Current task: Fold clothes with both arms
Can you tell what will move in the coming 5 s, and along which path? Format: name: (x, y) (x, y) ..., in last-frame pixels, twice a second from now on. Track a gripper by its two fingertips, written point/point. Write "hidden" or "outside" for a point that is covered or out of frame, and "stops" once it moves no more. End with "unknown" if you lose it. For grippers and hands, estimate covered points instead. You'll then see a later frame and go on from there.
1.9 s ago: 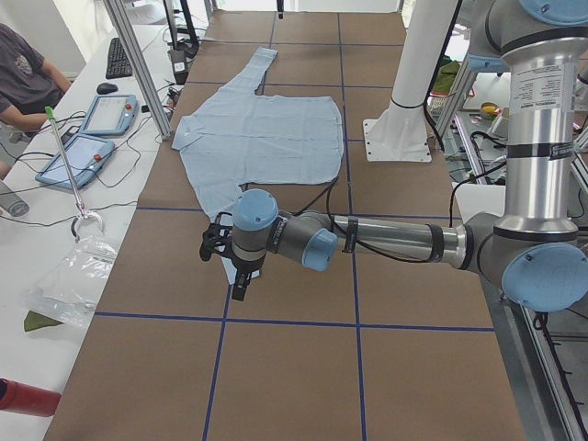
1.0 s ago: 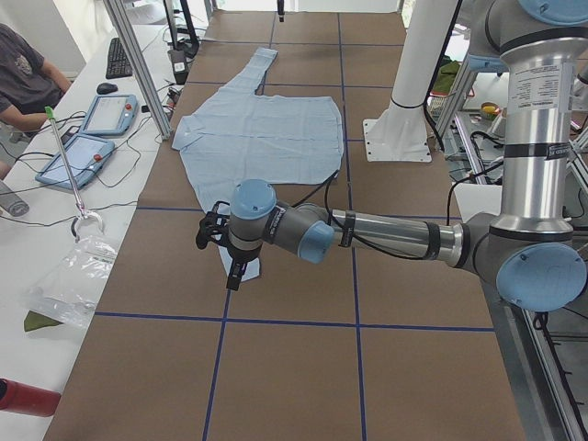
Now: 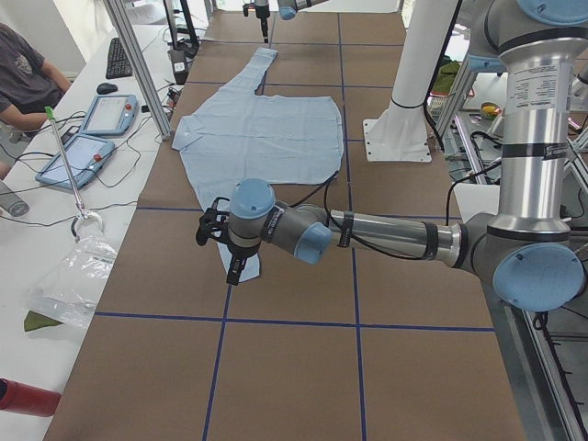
robot's right gripper: (266, 42)/(266, 35) (263, 44)/(260, 37) (261, 46)/(258, 38) (262, 48)/(259, 41) (263, 49)/(261, 44) (262, 48)/(261, 44) (261, 47)/(261, 46) (259, 46)/(259, 46) (258, 49)/(258, 49) (253, 68)/(253, 68) (240, 93)/(240, 93)

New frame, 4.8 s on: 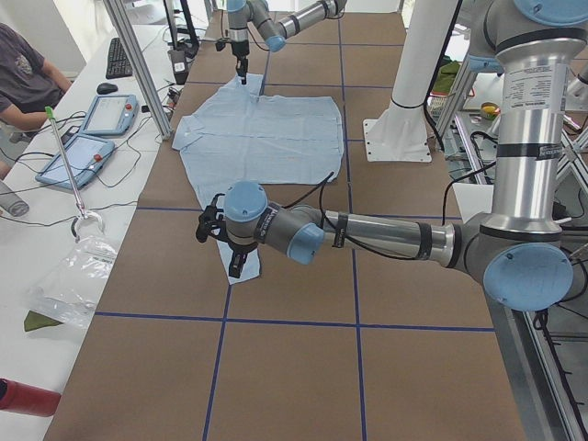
robot's left gripper: (238, 270)/(247, 241) (237, 268)/(247, 238) (241, 266)/(251, 237) (242, 266)/(252, 237) (242, 267)/(251, 237) (240, 263)/(249, 234) (225, 264)/(232, 236) (229, 272)/(233, 245) (254, 278)/(255, 255) (262, 279)/(262, 260) (262, 278)/(262, 263)
robot's right gripper: (245, 82)/(245, 82) (232, 108)/(232, 108) (229, 126)/(229, 126) (228, 133)/(228, 133) (228, 135)/(228, 135) (227, 139)/(230, 136) (229, 132)/(234, 129) (242, 116)/(246, 114) (246, 111)/(250, 108) stops

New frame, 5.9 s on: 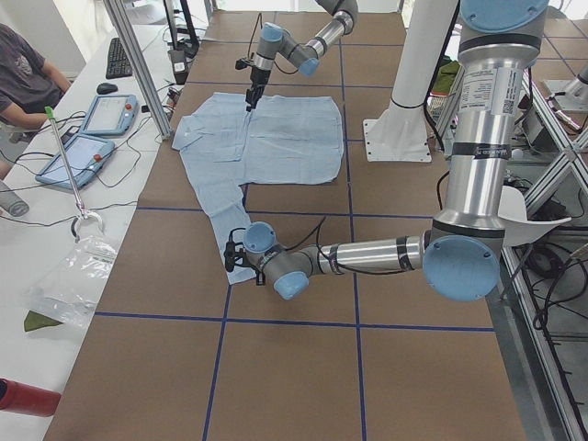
light blue shirt: (253, 152) (253, 152) (253, 152) (253, 152) (253, 152) (253, 152) (254, 149) (255, 146) (257, 144) (258, 142) (260, 139)
robot's left gripper: (261, 277)/(262, 264) (258, 277)/(259, 264) (259, 278)/(259, 265) (259, 278)/(259, 265) (259, 277)/(259, 266) (259, 272)/(259, 270) (256, 253)/(256, 253) (228, 172)/(228, 172) (231, 116)/(231, 116) (238, 92)/(238, 92) (245, 90)/(245, 89)
robot's right gripper: (248, 111)/(252, 108) (248, 112)/(253, 109) (248, 112)/(253, 109) (249, 112)/(253, 109) (249, 112)/(254, 109) (249, 112)/(254, 109) (250, 110)/(254, 107) (251, 94)/(256, 92) (254, 74)/(258, 72) (258, 66)/(262, 64) (258, 66)/(262, 64)

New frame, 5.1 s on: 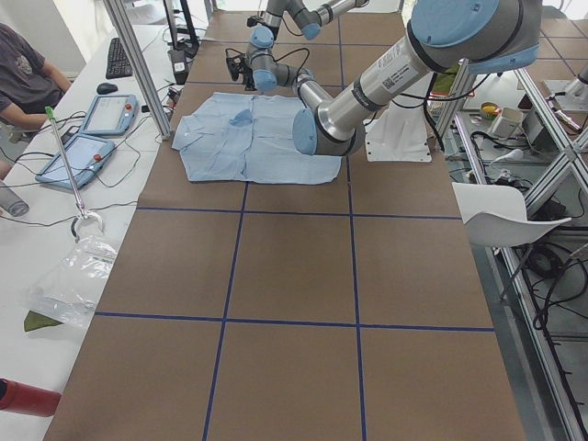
robot's left gripper: (246, 88)/(245, 87) (252, 84)/(246, 67) (263, 95)/(259, 79) (268, 108)/(263, 92) (268, 112)/(263, 93) (269, 115)/(264, 96) (269, 117)/(265, 98) (270, 118)/(265, 99) (281, 128)/(276, 109) (319, 162)/(313, 146) (332, 181)/(325, 166)
robot's right gripper: (258, 66)/(262, 64) (262, 70)/(266, 67) (287, 90)/(293, 86) (316, 99)/(323, 94) (323, 97)/(329, 92) (324, 99)/(330, 94) (326, 100)/(331, 95) (327, 99)/(329, 97) (328, 96)/(328, 96) (330, 91)/(330, 91) (330, 89)/(330, 89)

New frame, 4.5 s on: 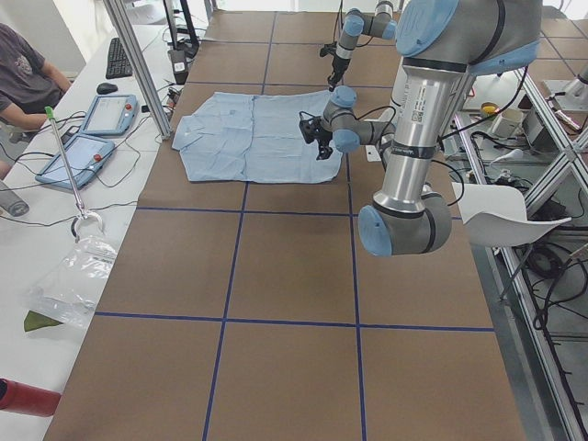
light blue shirt: (261, 138) (261, 138) (261, 138) (261, 138) (264, 135) (268, 133) (262, 133) (257, 134) (251, 135) (248, 136) (246, 137)
robot's left gripper: (321, 164)/(314, 149) (333, 181)/(325, 167) (335, 181)/(328, 168) (333, 176)/(333, 176) (341, 163)/(341, 163) (354, 146)/(354, 146) (334, 130)/(334, 130) (302, 125)/(302, 125) (281, 127)/(281, 127) (249, 142)/(249, 142) (230, 153)/(230, 153)
robot's right gripper: (330, 90)/(330, 90) (330, 89)/(330, 89) (330, 89)/(330, 89) (330, 89)/(330, 89) (334, 85)/(334, 85) (344, 78)/(344, 78) (325, 67)/(325, 67) (304, 53)/(304, 53) (281, 52)/(281, 52) (260, 63)/(260, 63) (246, 71)/(246, 71)

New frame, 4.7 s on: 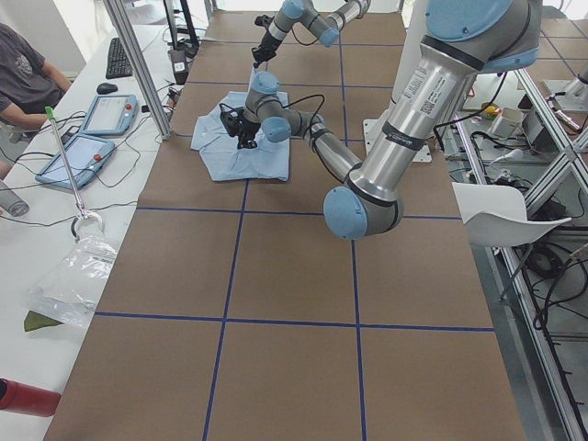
robot's left gripper: (241, 147)/(241, 147) (226, 155)/(226, 155) (220, 164)/(220, 164) (217, 169)/(217, 169) (218, 172)/(216, 168) stops
robot's right gripper: (255, 66)/(255, 66) (241, 73)/(241, 73) (233, 78)/(233, 78) (230, 84)/(230, 84) (230, 86)/(230, 86) (228, 86)/(233, 86) (254, 90)/(260, 89) (270, 90)/(277, 89) (275, 89)/(285, 87) (278, 93)/(288, 90) (279, 95)/(287, 92)

